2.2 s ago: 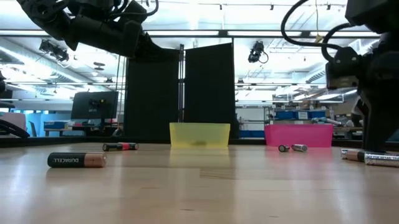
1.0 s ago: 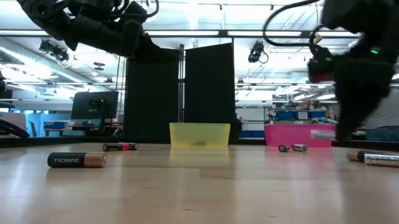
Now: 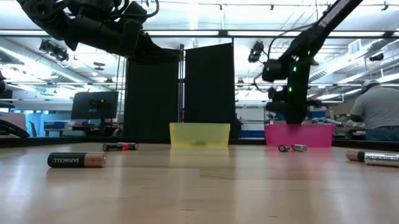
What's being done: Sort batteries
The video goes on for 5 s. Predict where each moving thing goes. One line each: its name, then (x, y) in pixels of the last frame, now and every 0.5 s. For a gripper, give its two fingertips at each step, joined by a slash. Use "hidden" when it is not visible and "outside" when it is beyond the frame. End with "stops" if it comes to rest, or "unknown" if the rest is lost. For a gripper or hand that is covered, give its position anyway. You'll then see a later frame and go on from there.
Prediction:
black and copper Duracell battery: (77, 160) (77, 160) (77, 160) (77, 160) (77, 160) (77, 160) (90, 158) (172, 116) (199, 89) hidden hidden
robot's left gripper: (174, 60)/(175, 59) (174, 61)/(174, 60) (171, 67)/(171, 66) (142, 73)/(142, 72) (94, 121)/(84, 113) (91, 150)/(67, 142) (93, 165)/(80, 166) (166, 119)/(165, 118) (197, 91)/(197, 91) (195, 118)/(196, 119) (192, 140)/(192, 140)
robot's right gripper: (291, 131)/(293, 130) (293, 141)/(297, 141) (289, 116)/(293, 115) (269, 100)/(270, 100) (245, 87)/(245, 88) (245, 87)/(245, 87) (244, 85)/(244, 85) (244, 84)/(244, 84) (244, 85)/(244, 85) (243, 92)/(243, 93) (242, 92)/(243, 92)

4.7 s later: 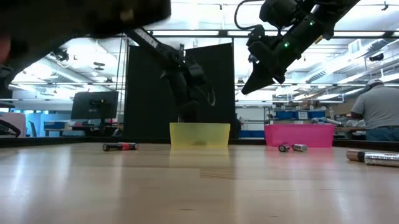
black and red battery: (284, 148) (284, 148) (284, 148) (284, 148) (284, 148) (284, 148) (284, 148) (288, 147) (292, 147) stops
robot's left gripper: (194, 130)/(194, 130) (192, 140)/(193, 140) (194, 122)/(195, 122) (190, 102)/(190, 102) (172, 67)/(172, 67) (159, 71)/(159, 70) (159, 72)/(159, 72) (158, 75)/(158, 75) (158, 75)/(157, 75) (157, 77)/(157, 77) (157, 80)/(157, 80)
robot's right gripper: (243, 93)/(243, 93) (242, 92)/(242, 92) (243, 92)/(243, 93) (244, 93)/(244, 93) (243, 119)/(244, 120) (256, 110)/(257, 110) (274, 133)/(265, 130) (284, 141)/(272, 138) (279, 139)/(281, 137) (282, 144)/(287, 143) (280, 144)/(285, 143)

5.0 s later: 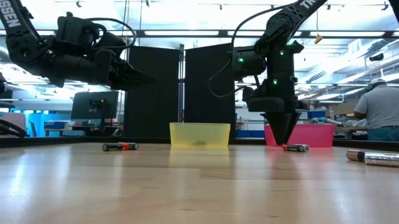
black and red battery: (294, 147) (293, 148) (262, 140) (173, 44) (168, 26) (167, 23) (165, 21) (152, 26) (114, 42) hidden hidden
silver battery with black end: (300, 147) (305, 147) (309, 147) (315, 147) (322, 147) (328, 146) (335, 146) (342, 146) (348, 145) stops
robot's left gripper: (157, 80)/(157, 80) (157, 80)/(157, 80) (157, 78)/(157, 77) (157, 69)/(156, 68) (168, 36)/(161, 26) (177, 30)/(170, 19) (179, 26)/(177, 23) (171, 36)/(169, 34) (97, 58)/(93, 55) outside outside
robot's right gripper: (280, 144)/(285, 143) (283, 151)/(286, 150) (257, 142)/(258, 141) (169, 38)/(171, 41) (164, 13)/(166, 16) (164, 8)/(166, 11) (164, 7)/(166, 10) outside/(189, 1) (200, 29)/(201, 29) (200, 42)/(200, 42) (205, 48)/(205, 48)

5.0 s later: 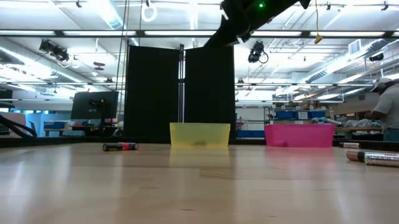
silver battery with black lettering: (388, 160) (388, 160) (388, 160) (388, 160) (388, 160) (388, 160) (388, 160) (388, 160) (385, 161) (266, 117) (217, 111)
robot's left gripper: outside outside outside outside (98, 52)/(98, 52) (116, 61)/(116, 61) (131, 67)/(131, 67) (130, 68)/(129, 68) (132, 69)/(132, 69) (148, 65)/(148, 65) (154, 54)/(154, 54)
robot's right gripper: (205, 48)/(205, 48) (223, 46)/(223, 46) (229, 39)/(229, 39) (246, 36)/(246, 37) (296, 64)/(296, 66) (390, 101)/(388, 108) outside outside outside (289, 123)/(289, 123) (211, 113)/(213, 113)

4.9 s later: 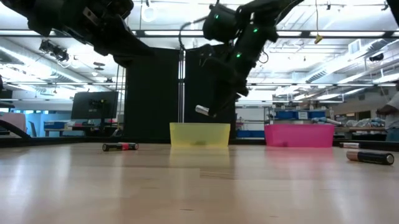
silver battery with black lettering: (206, 111) (260, 111) (283, 123) hidden hidden hidden hidden hidden hidden hidden hidden
black battery: (128, 146) (128, 146) (128, 146) (128, 146) (128, 146) (128, 146) (128, 146) (128, 146) (134, 141) (160, 119) (191, 108)
robot's left gripper: (154, 55)/(154, 55) (156, 56)/(156, 56) (161, 65)/(161, 64) (157, 72)/(157, 71) (140, 102)/(140, 102) (119, 132)/(118, 132) (124, 136)/(120, 137) (125, 143)/(119, 144) (123, 150)/(120, 151) (155, 116)/(154, 116) (185, 108)/(185, 108)
robot's right gripper: (212, 115)/(214, 116) (256, 112)/(258, 111) (282, 125)/(284, 124) (286, 135)/(289, 134) (286, 130)/(291, 129) (267, 100)/(268, 100) (263, 92)/(263, 92) (262, 94)/(263, 94) (262, 93)/(262, 93) (258, 90)/(258, 90) (252, 87)/(252, 87)

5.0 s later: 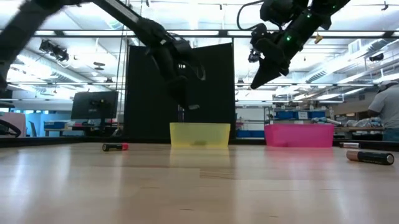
robot's left gripper: (185, 108)/(185, 108) (188, 126)/(188, 126) (187, 133)/(188, 133) (190, 124)/(191, 125) (193, 106)/(193, 106) (184, 88)/(184, 88) (146, 104)/(146, 104) (126, 127)/(127, 127) (120, 131)/(128, 130) (113, 141)/(121, 140) (115, 148)/(118, 148)
robot's right gripper: (252, 87)/(252, 87) (253, 95)/(253, 95) (253, 96)/(253, 96) (252, 95)/(252, 95) (251, 94)/(252, 94) (246, 97)/(247, 97) (246, 102)/(246, 102) (242, 100)/(243, 101) stops

